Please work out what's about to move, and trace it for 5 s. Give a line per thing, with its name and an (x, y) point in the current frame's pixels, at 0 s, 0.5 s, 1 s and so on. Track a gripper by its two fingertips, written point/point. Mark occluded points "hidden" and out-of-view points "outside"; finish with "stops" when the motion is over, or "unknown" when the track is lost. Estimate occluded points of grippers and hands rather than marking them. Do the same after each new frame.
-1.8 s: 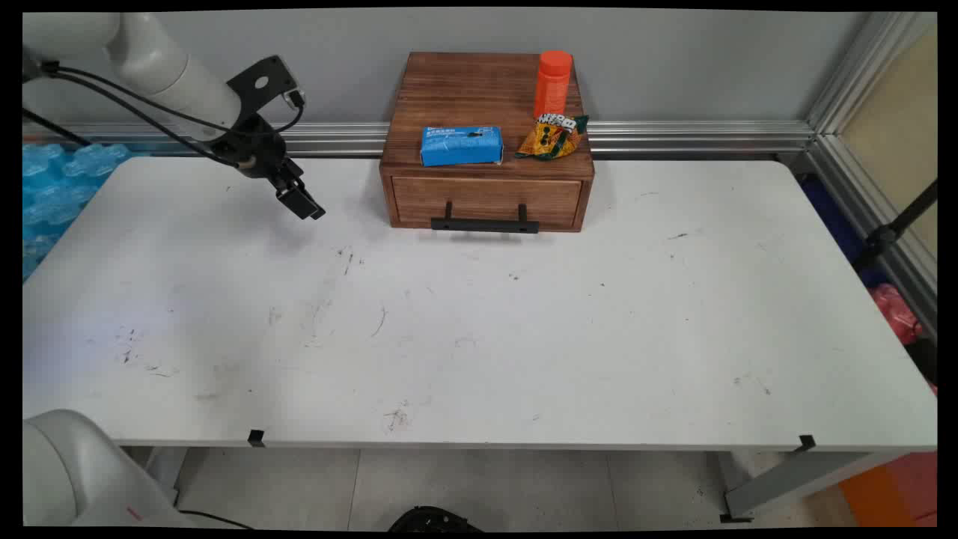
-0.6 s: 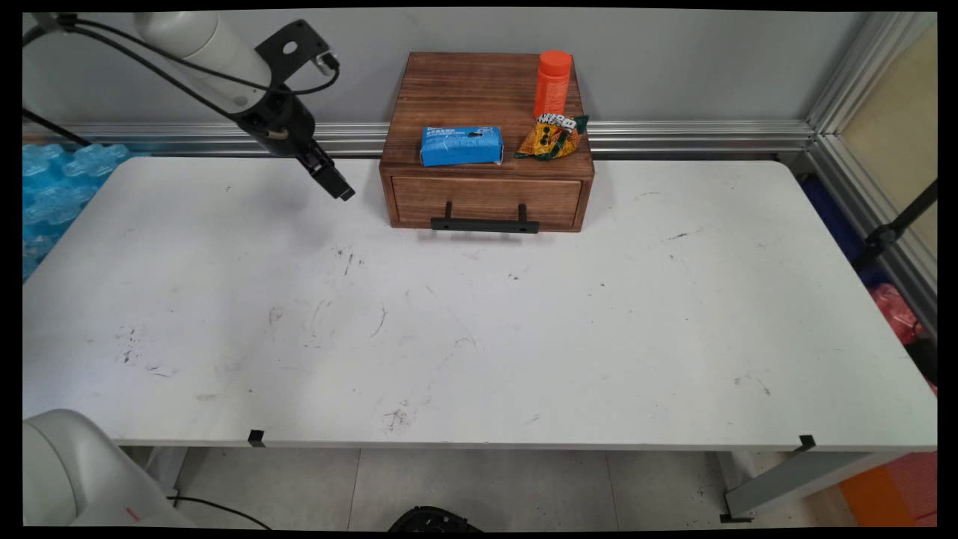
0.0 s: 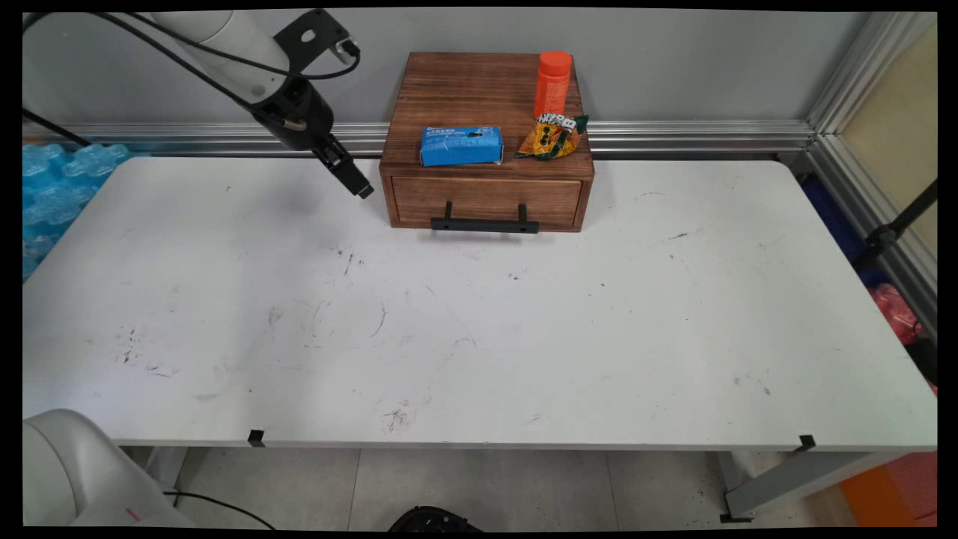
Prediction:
black robot gripper: (368, 195)/(349, 166) (390, 196)/(370, 167) (414, 206)/(395, 176) (441, 222)/(423, 189) (456, 235)/(441, 201) (470, 240)/(454, 206) (482, 247)/(466, 211) (485, 253)/(470, 215) (485, 259)/(472, 219) (485, 265)/(474, 223) (483, 271)/(472, 227)

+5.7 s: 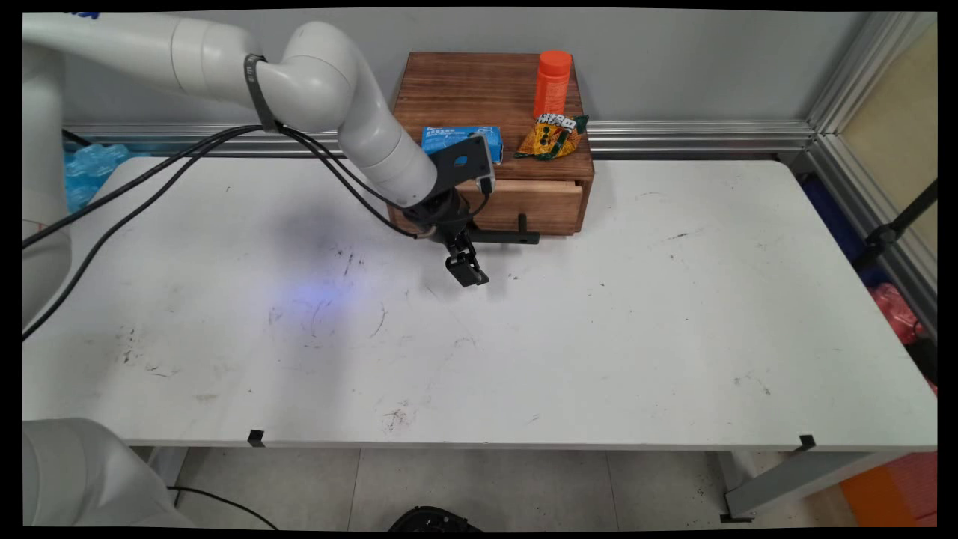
wooden drawer with black handle: (488, 169) (488, 175) (487, 184) (486, 195) (486, 204) (486, 211) (486, 219) stops
black robot gripper: (479, 281)/(469, 234) (480, 290)/(470, 241) (485, 302)/(473, 252) (491, 318)/(478, 266) (497, 334)/(482, 279) (502, 344)/(486, 288) (504, 356)/(487, 299) (502, 370)/(486, 311) (497, 376)/(483, 317) (490, 374)/(480, 314) (497, 365)/(486, 309)

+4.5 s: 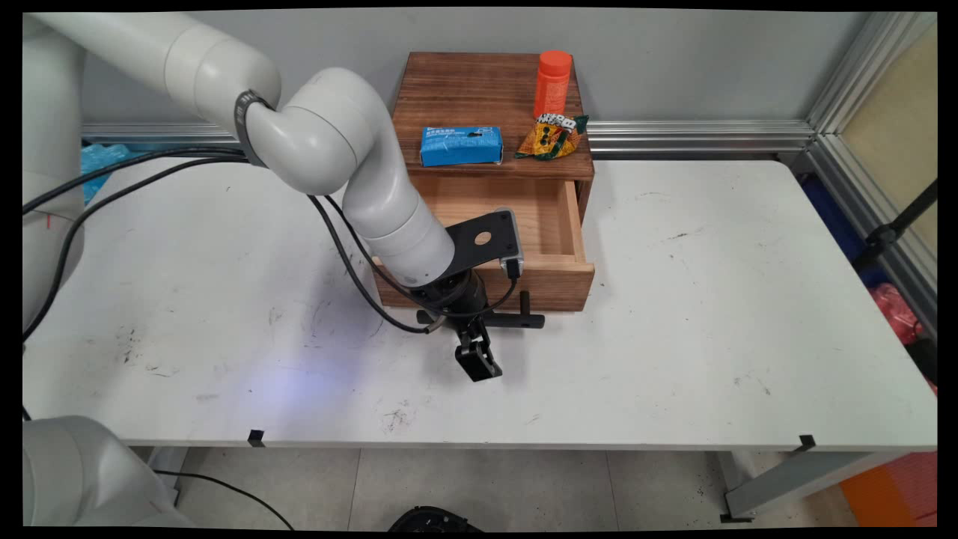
wooden drawer with black handle: (485, 231) (485, 227) (485, 226) (485, 228) (485, 232) (485, 236) (484, 247) (484, 258) (484, 266) (484, 271) (484, 275)
black robot gripper: (489, 374)/(479, 314) (497, 365)/(486, 309) (501, 363)/(489, 308) (502, 368)/(490, 310) (504, 375)/(491, 316) (506, 383)/(492, 322) (503, 400)/(490, 337) (500, 418)/(488, 353) (500, 431)/(488, 365) (502, 440)/(490, 372) (504, 448)/(493, 379)

